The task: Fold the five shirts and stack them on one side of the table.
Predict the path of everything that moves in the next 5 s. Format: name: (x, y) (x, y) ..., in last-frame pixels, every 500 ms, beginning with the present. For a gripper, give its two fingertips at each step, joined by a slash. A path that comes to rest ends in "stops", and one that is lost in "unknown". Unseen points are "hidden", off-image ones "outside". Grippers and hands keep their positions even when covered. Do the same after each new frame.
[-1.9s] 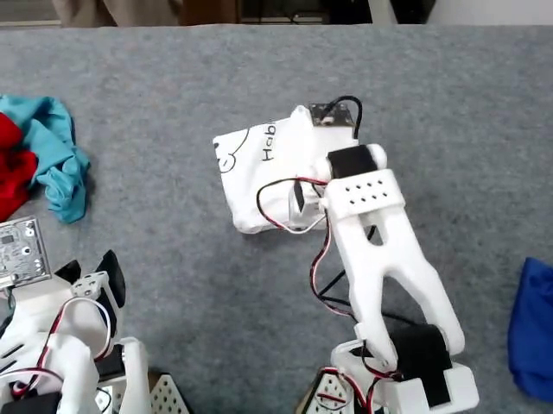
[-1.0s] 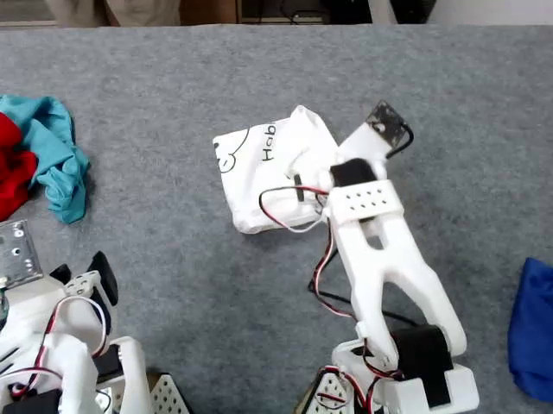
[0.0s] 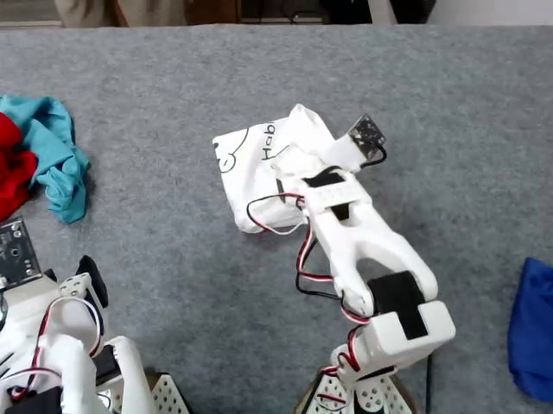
white printed shirt: (281, 171) (283, 163) (337, 160) (432, 202) (531, 272) (544, 294) hidden hidden hidden (550, 347) (550, 347)
left gripper: (50, 270)/(86, 256) (50, 270)/(86, 256) (50, 270)/(86, 256) (50, 270)/(86, 256) (50, 270)/(86, 256) (50, 270)/(86, 256) (50, 270)/(86, 256) (50, 270)/(86, 256) (50, 270)/(86, 256) (40, 275)/(52, 269) outside
right gripper: (285, 164)/(298, 173) (302, 164)/(312, 171) (360, 162)/(369, 168) outside outside outside outside outside outside (318, 169)/(367, 174) (279, 198)/(317, 191)

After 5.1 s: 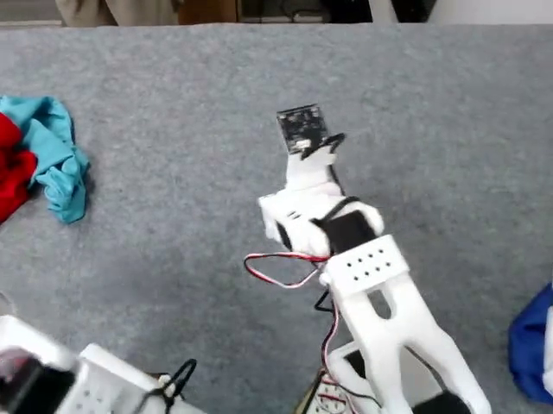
red shirt: (13, 168) (13, 168) (12, 169) (12, 168) (77, 160) (203, 184) (256, 230) (256, 230) (256, 230) (250, 227) (248, 180)
left gripper: outside outside outside outside outside (135, 94)/(178, 98) (130, 146)/(201, 148) (60, 216)/(113, 213) (46, 274)/(67, 272) (45, 284)/(52, 282) (45, 284)/(52, 282)
right gripper: (270, 205)/(304, 195) (257, 212)/(292, 199) (257, 212)/(292, 199) (257, 212)/(292, 199) (294, 209)/(327, 202) (363, 211)/(394, 214) (374, 224)/(404, 227) (328, 236)/(361, 230) (269, 241)/(295, 231) (254, 222)/(267, 216) (250, 121)/(264, 117)

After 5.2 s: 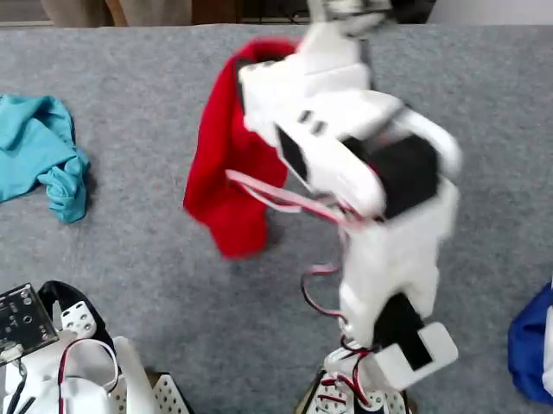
red shirt: (251, 151) (288, 169) (328, 203) (353, 239) (353, 239) (347, 240) (332, 237) (330, 225) (351, 214) (367, 222) (368, 236)
left gripper: (45, 284)/(52, 282) (45, 284)/(52, 282) (45, 284)/(52, 282) (45, 284)/(52, 282) (45, 284)/(52, 282) (45, 284)/(52, 282) (45, 284)/(52, 282) (45, 284)/(52, 282) (45, 284)/(52, 282) (45, 284)/(52, 282) (46, 280)/(65, 273)
right gripper: (245, 62)/(263, 59) (319, 80)/(334, 78) (373, 143)/(395, 142) (332, 231)/(363, 224) (231, 244)/(256, 228) (206, 237)/(221, 225) (194, 199)/(201, 194) (226, 140)/(234, 134) (341, 90)/(354, 84) (444, 85)/(469, 88) (441, 156)/(470, 166)

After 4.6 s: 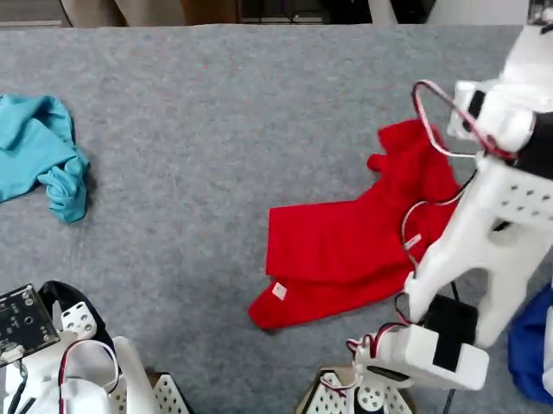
left gripper: (45, 284)/(52, 282) (47, 279)/(68, 270) (89, 245)/(122, 240) (184, 212)/(216, 222) (265, 246)/(286, 266) (276, 255)/(296, 277) (271, 257)/(290, 280) (270, 260)/(284, 276) (274, 257)/(281, 262) (280, 237)/(287, 242) (281, 212)/(288, 216)
right gripper: (455, 119)/(488, 131) (437, 165)/(466, 175) (427, 193)/(453, 202) outside outside outside outside outside outside outside (420, 120)/(444, 125)

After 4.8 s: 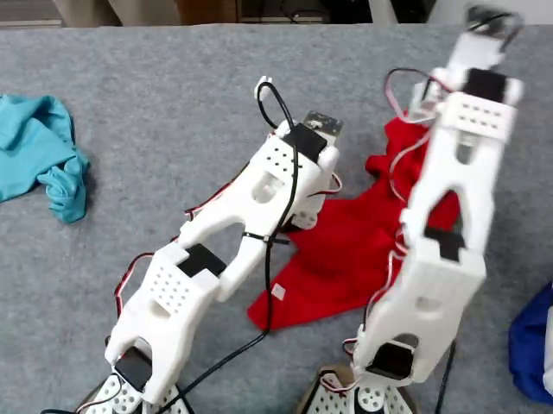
red shirt: (369, 232) (367, 228) (367, 224) (372, 219) (377, 214) (381, 212) (383, 212) (385, 213) (363, 191) (319, 156) (266, 146)
left gripper: (283, 224)/(290, 229) (278, 193)/(286, 197) (266, 163)/(275, 166) (232, 140)/(242, 140) (198, 116)/(210, 115) (160, 121)/(173, 118) (119, 166)/(130, 164) (77, 211)/(86, 209) (60, 242)/(68, 241) (60, 259)/(67, 259) (58, 259)/(65, 258)
right gripper: (412, 119)/(441, 125) (433, 121)/(450, 126) (449, 122)/(457, 126) outside outside outside outside (302, 198)/(328, 194) (282, 156)/(300, 152) (247, 95)/(256, 92) (222, 109)/(234, 102)

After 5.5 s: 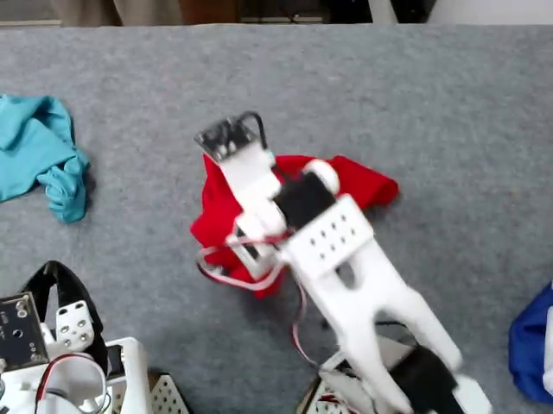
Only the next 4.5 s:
red shirt: (278, 210) (280, 222) (282, 234) (283, 246) (283, 246) (280, 243) (273, 235) (251, 198) (253, 161) (255, 141)
left gripper: (48, 262)/(55, 260) (101, 227)/(111, 226) (154, 192)/(166, 191) (207, 157)/(221, 157) (202, 165)/(213, 166) (200, 158)/(208, 159) (202, 130)/(211, 131) (188, 65)/(198, 64) (103, 31)/(120, 28) (37, 24)/(60, 20)
right gripper: (244, 263)/(266, 248) (287, 232)/(314, 223) (330, 202)/(362, 198) (373, 171)/(410, 173) (369, 160)/(401, 163) (365, 163)/(391, 167) (361, 188)/(380, 190) (359, 141)/(367, 142) (396, 59)/(410, 60) (429, 14)/(456, 20)

